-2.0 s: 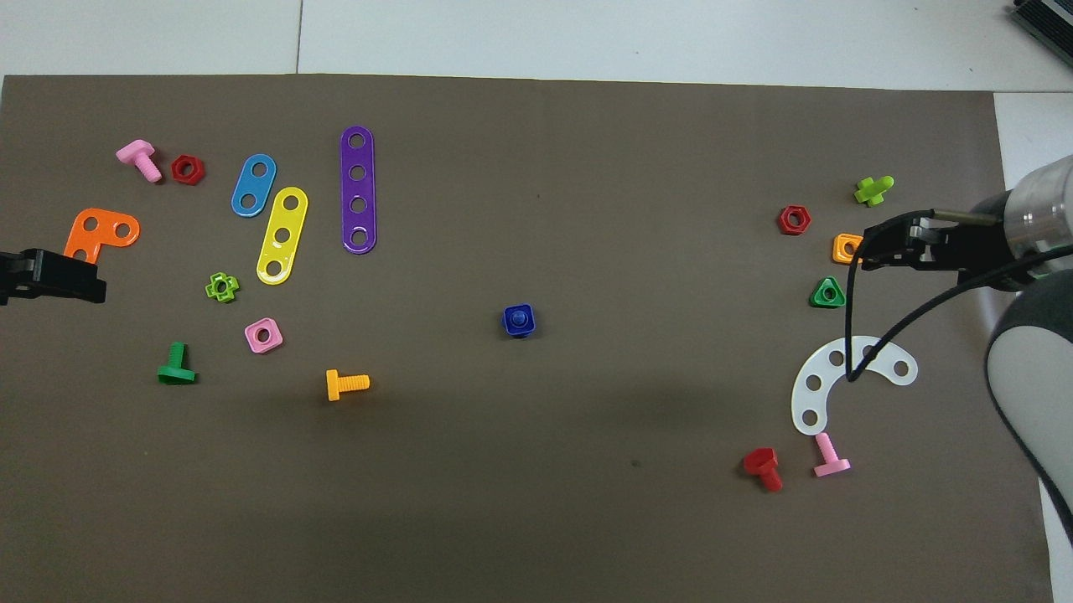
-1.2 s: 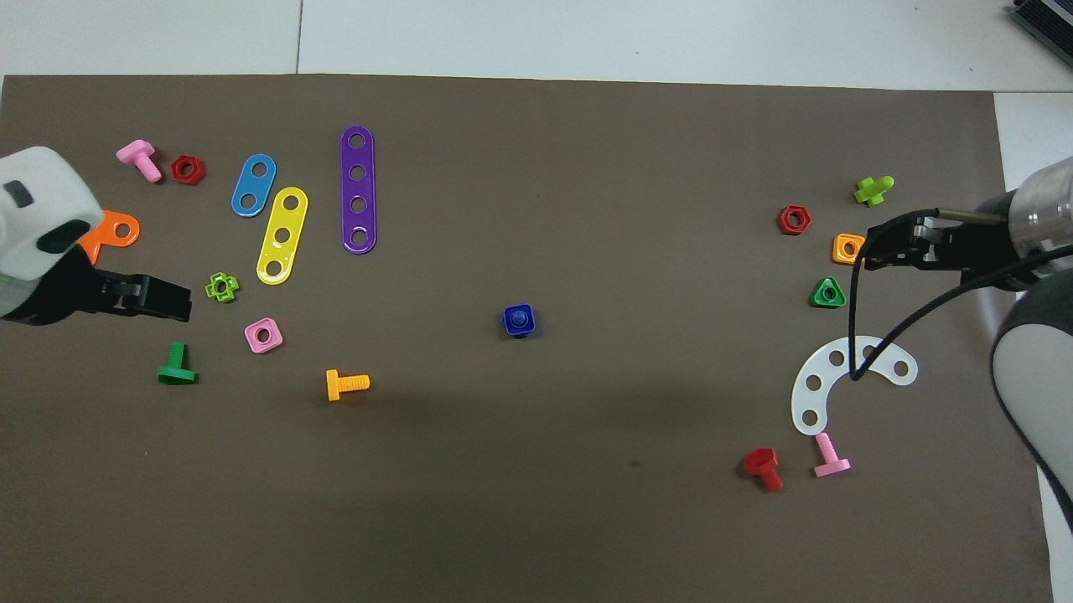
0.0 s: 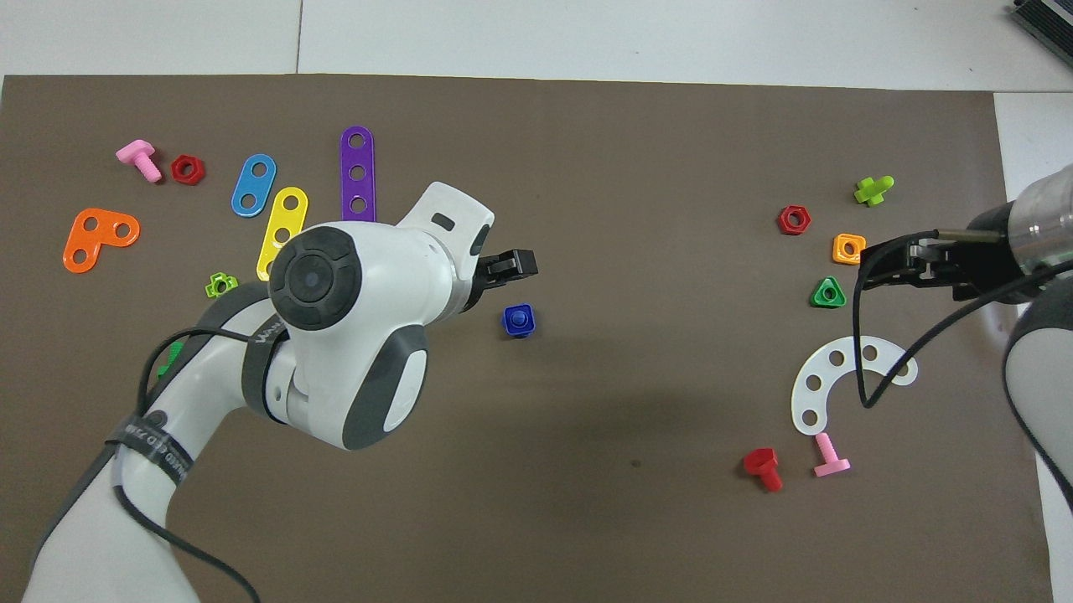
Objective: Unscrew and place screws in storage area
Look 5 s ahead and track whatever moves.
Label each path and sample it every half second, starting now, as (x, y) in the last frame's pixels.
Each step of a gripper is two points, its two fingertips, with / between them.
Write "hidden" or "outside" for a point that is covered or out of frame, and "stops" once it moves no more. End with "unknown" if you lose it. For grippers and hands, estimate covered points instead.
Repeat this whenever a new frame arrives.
blue square nut: (520, 318) (520, 318) (520, 318) (520, 318) (520, 318) hidden (503, 288) (438, 286) (366, 313) (334, 326) (334, 329)
robot's left gripper: (518, 265)/(457, 283) (551, 289)/(499, 299) (533, 300)/(483, 306) (536, 308)/(491, 313) (536, 314)/(498, 318) (533, 315)/(503, 318) (522, 297)/(491, 299) (400, 262)/(368, 263) (347, 315)/(318, 310) (337, 324)/(278, 309) (177, 321)/(105, 308)
robot's right gripper: (956, 288)/(867, 279) (956, 289)/(867, 279) (956, 289)/(867, 279) (957, 289)/(867, 279) (957, 289)/(867, 279) (957, 289)/(867, 279) (955, 289)/(866, 280) (896, 278)/(810, 270) (746, 288)/(669, 278) (586, 313)/(523, 303) (560, 313)/(505, 309)

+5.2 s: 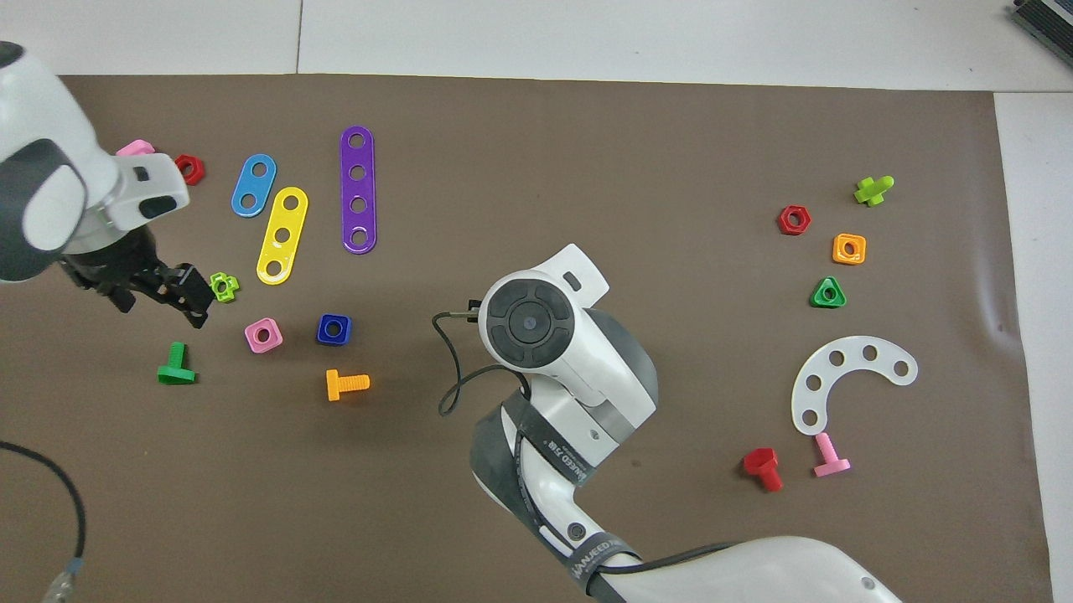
robot's left gripper: (119, 348)/(40, 338) (29, 356)/outside (54, 258)/outside (67, 258)/outside (14, 248)/outside (34, 209)/outside (57, 246)/outside (48, 246)/outside stops
robot's right gripper: (556, 311)/(507, 309) (547, 309)/(515, 307) (543, 306)/(521, 305) (581, 275)/(568, 274) (731, 251)/(719, 248) (785, 264)/(772, 262) (801, 273)/(769, 268) (864, 256)/(795, 243) (935, 291)/(856, 278) (965, 285)/(880, 269) (993, 290)/(902, 276)

